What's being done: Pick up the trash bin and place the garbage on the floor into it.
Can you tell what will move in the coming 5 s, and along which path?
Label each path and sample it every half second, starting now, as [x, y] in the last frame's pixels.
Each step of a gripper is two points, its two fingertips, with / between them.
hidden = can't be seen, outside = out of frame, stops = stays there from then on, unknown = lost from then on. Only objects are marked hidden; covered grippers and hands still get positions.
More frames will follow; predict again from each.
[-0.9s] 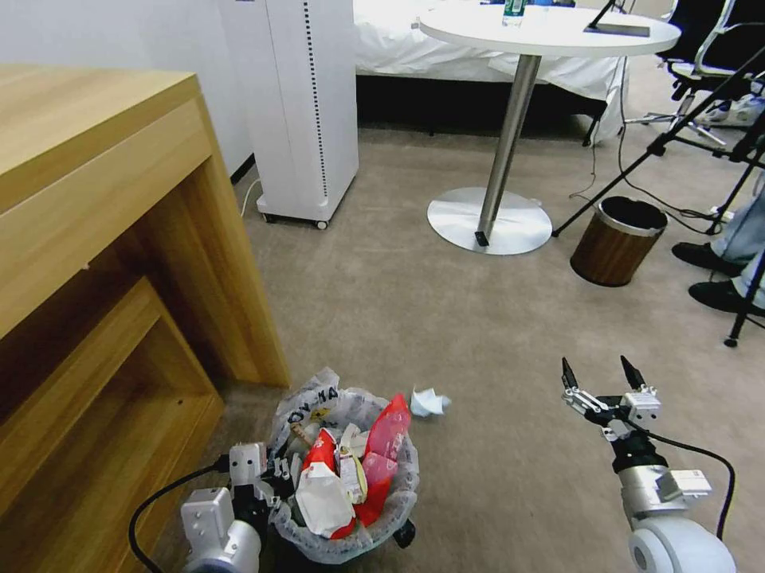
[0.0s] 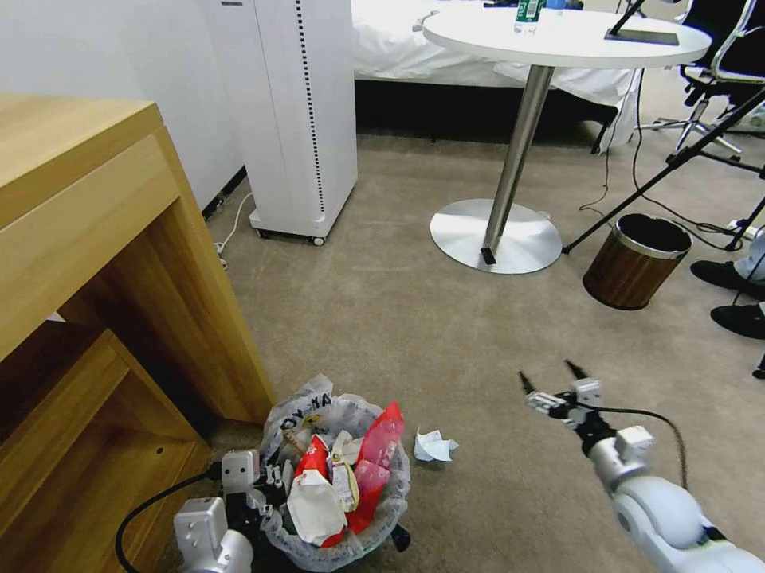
trash bin with plastic liner: [335, 477] [326, 480] [321, 484] [321, 485] [323, 487] [324, 487] [326, 486] [322, 482] [318, 477] [311, 477] [310, 479]
crumpled pale blue paper: [435, 446] [435, 446] [435, 446] [436, 446] [443, 441] [440, 433] [433, 429] [382, 417] [330, 406] [325, 442] [325, 446]
robot's left gripper: [275, 451]/[275, 451] [265, 457]/[265, 457] [262, 463]/[262, 463] [264, 469]/[265, 469] [266, 471]/[267, 471] [265, 466]/[266, 466] [266, 469]/[267, 469] [267, 450]/[267, 450] [257, 451]/[258, 451] [252, 456]/[252, 456] [250, 455]/[250, 455]
robot's right gripper: [564, 363]/[518, 374] [470, 388]/[437, 407] [454, 423]/[421, 442] [440, 438]/[407, 457] [454, 442]/[423, 461] [455, 432]/[440, 440] [451, 421]/[451, 421] [418, 346]/[418, 346] [338, 415]/[338, 415] [341, 447]/[339, 450] [361, 433]/[344, 457]

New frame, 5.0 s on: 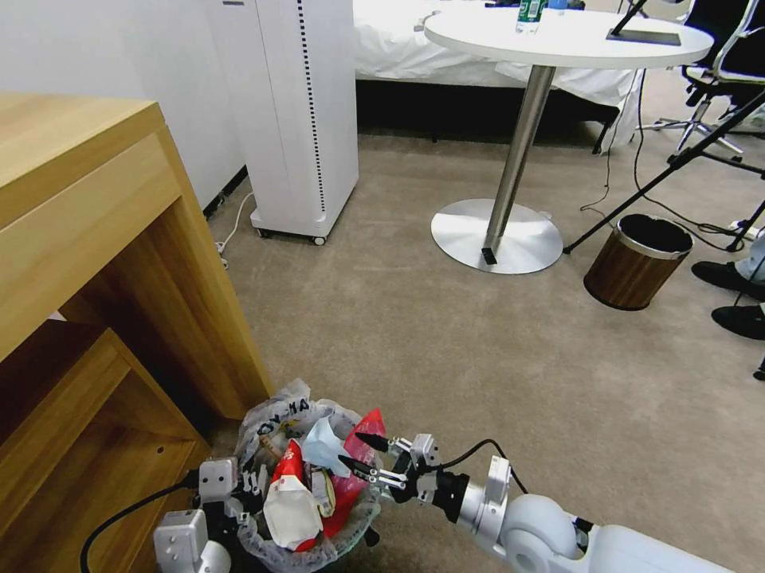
trash bin with plastic liner: [310, 479] [312, 481] [315, 482] [323, 484] [337, 487] [345, 487] [343, 483] [318, 475] [307, 474] stops
crumpled pale blue paper: [325, 446] [327, 453] [330, 459] [337, 464] [353, 467] [361, 465] [357, 454] [335, 438] [319, 432] stops
robot's left gripper: [250, 455]/[250, 455] [249, 456]/[249, 456] [251, 465]/[251, 465] [258, 456]/[258, 456] [285, 447]/[285, 447] [300, 448]/[300, 448] [290, 437]/[317, 442] [265, 421]/[317, 427] [245, 394]/[298, 399] [161, 323]/[229, 323] [97, 384]/[176, 368]
robot's right gripper: [361, 433]/[344, 457] [355, 437]/[332, 484] [392, 326]/[370, 369] [491, 282]/[461, 316] [564, 295]/[526, 326] [588, 321]/[547, 355] [589, 330]/[549, 363] [574, 346]/[537, 379] [577, 353]/[540, 385] [717, 285]/[650, 288] [741, 324]/[663, 323]

